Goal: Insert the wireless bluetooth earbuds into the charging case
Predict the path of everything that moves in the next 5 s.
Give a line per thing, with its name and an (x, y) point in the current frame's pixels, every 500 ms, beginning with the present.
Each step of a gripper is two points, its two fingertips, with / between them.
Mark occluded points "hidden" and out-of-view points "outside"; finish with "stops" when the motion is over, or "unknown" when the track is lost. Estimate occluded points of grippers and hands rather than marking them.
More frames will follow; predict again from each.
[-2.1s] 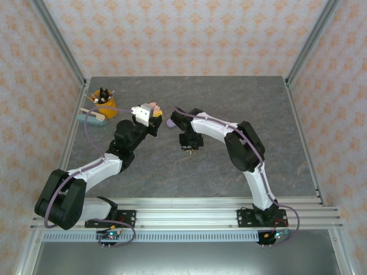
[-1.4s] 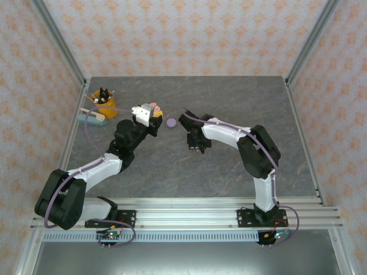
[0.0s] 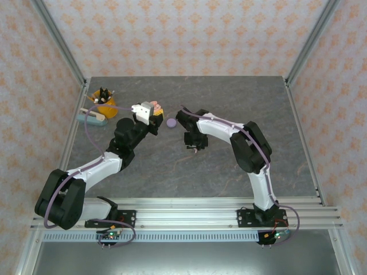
robot's right gripper: (193, 148)/(199, 148) (193, 149)/(199, 149) (194, 149)/(197, 149) (196, 148)/(198, 148) (201, 142)/(203, 143) (201, 140)/(202, 140) (196, 147)/(197, 147) (198, 150)/(200, 150) stops

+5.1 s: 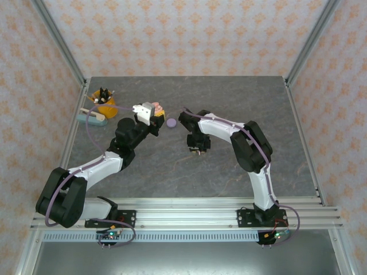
robot's right gripper: (197, 151)/(201, 151) (198, 151)/(201, 151) (204, 147)/(206, 148) (206, 137)/(207, 137) (204, 145)/(206, 146) (202, 150)/(207, 150) (197, 142)/(205, 142) (200, 145)/(208, 146) stops

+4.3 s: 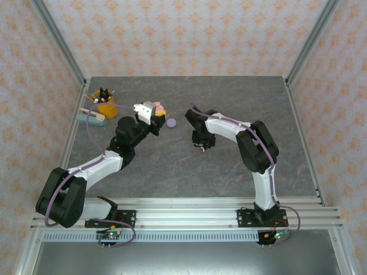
pink charging case: (158, 106) (158, 106) (158, 106) (158, 106) (158, 106) (163, 105) (173, 104) (183, 103) (188, 101) (186, 97) (186, 97)
pink earbud: (203, 149) (203, 149) (204, 150) (204, 150) (205, 149) (206, 141) hidden hidden hidden hidden hidden
robot's left gripper: (161, 109)/(164, 111) (161, 109)/(164, 111) (161, 109)/(164, 111) (161, 109)/(164, 111) (161, 108)/(164, 110) (165, 110)/(168, 112) (180, 111)/(183, 113) (189, 104)/(192, 108) (191, 102)/(194, 105) (191, 99)/(194, 103) (191, 98)/(194, 102)
robot's right gripper: (201, 146)/(205, 147) (201, 146)/(206, 147) (201, 147)/(206, 147) (203, 147)/(205, 147) (205, 147)/(207, 147) (205, 124)/(207, 125) (205, 92)/(208, 93) (202, 84)/(205, 85) (193, 88)/(195, 88) (190, 90)/(192, 90) (188, 92)/(190, 92)

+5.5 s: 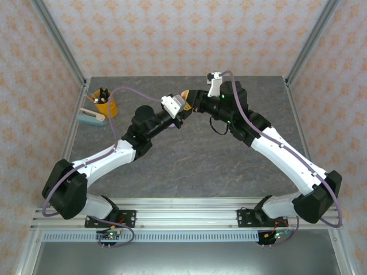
pink charging case: (185, 97) (185, 97) (185, 97) (184, 96) (185, 96) (188, 100) hidden hidden hidden hidden (194, 130)
robot's left gripper: (190, 98)/(194, 102) (190, 99)/(193, 103) (190, 99)/(193, 103) (190, 99)/(194, 102) (190, 98)/(194, 101) (192, 101)/(195, 104) (192, 108)/(195, 110) (194, 117)/(197, 117) (194, 131)/(197, 130) (180, 130)/(197, 128) (136, 102)/(159, 105)
robot's right gripper: (187, 93)/(189, 93) (184, 95)/(188, 95) (184, 95)/(187, 95) (182, 96)/(187, 95) (186, 92)/(193, 92) (184, 81)/(191, 82) (198, 107)/(204, 107) (221, 130)/(228, 133) (224, 131)/(231, 135) (226, 125)/(243, 136) (254, 120)/(273, 131)

